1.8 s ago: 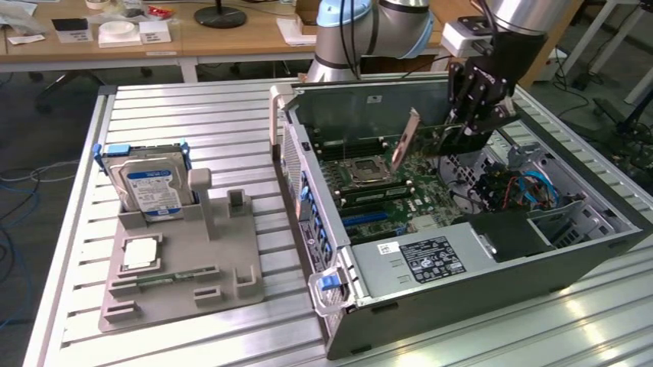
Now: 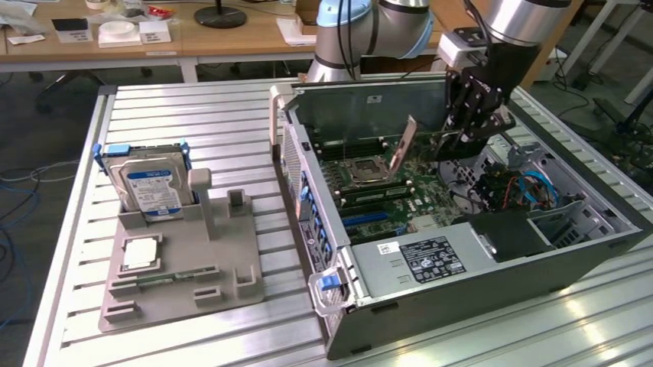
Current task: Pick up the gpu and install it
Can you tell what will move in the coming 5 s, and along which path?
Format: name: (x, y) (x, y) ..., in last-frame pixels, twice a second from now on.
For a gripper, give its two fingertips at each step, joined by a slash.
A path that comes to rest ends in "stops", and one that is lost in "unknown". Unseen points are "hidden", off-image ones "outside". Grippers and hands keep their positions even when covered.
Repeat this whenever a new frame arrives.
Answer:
graphics card with metal bracket: (439, 148) (436, 151) (433, 154) (429, 157) (425, 159) (420, 161) (416, 163) (413, 165) (411, 167) (408, 170) (404, 172)
gripper: (450, 140)/(456, 148) (448, 144)/(454, 152) (446, 148)/(451, 155) (441, 150)/(446, 157) (436, 151)/(441, 158) (431, 153)/(436, 161) (427, 156)/(432, 163) (426, 158)/(430, 165) (425, 160)/(430, 167) (422, 163)/(426, 170) (418, 166)/(423, 173)

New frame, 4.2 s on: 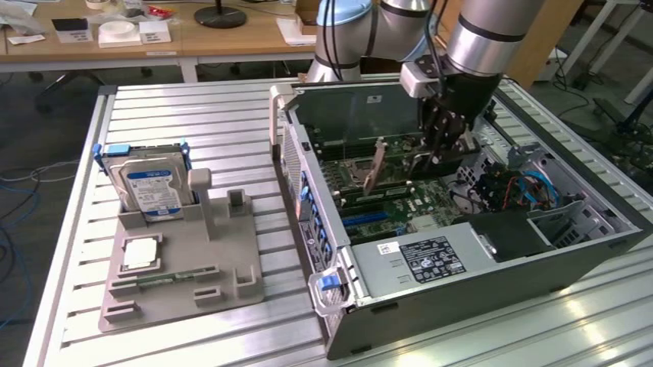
graphics card with metal bracket: (410, 168) (406, 171) (404, 172) (404, 172) (403, 174) (401, 175) (398, 177) (395, 178) (393, 180) stops
gripper: (424, 161)/(429, 168) (420, 164)/(425, 172) (418, 166)/(423, 173) (418, 166)/(423, 173) (417, 166)/(422, 174) (416, 167)/(420, 175) (413, 170)/(418, 177) (410, 172)/(415, 179) (407, 172)/(411, 180) stops

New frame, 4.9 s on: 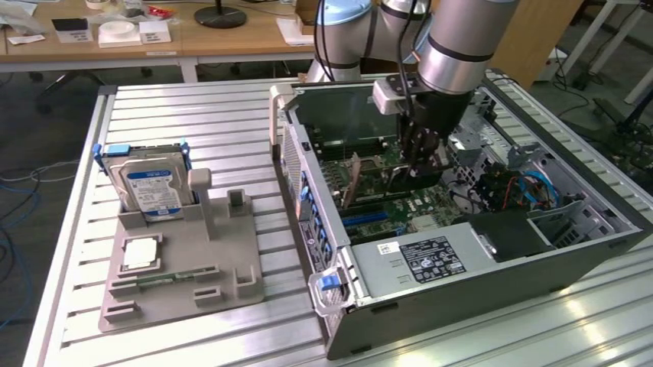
graphics card with metal bracket: (389, 181) (388, 182) (387, 183) (385, 185) (383, 187) (381, 189) (379, 191) (377, 193) (375, 194) stops
gripper: (404, 173)/(408, 181) (403, 174)/(407, 182) (402, 175)/(406, 183) (401, 176)/(405, 184) (398, 179)/(402, 187) (395, 180)/(400, 188) (393, 182)/(397, 190) (390, 183)/(394, 191) (388, 185)/(392, 193) stops

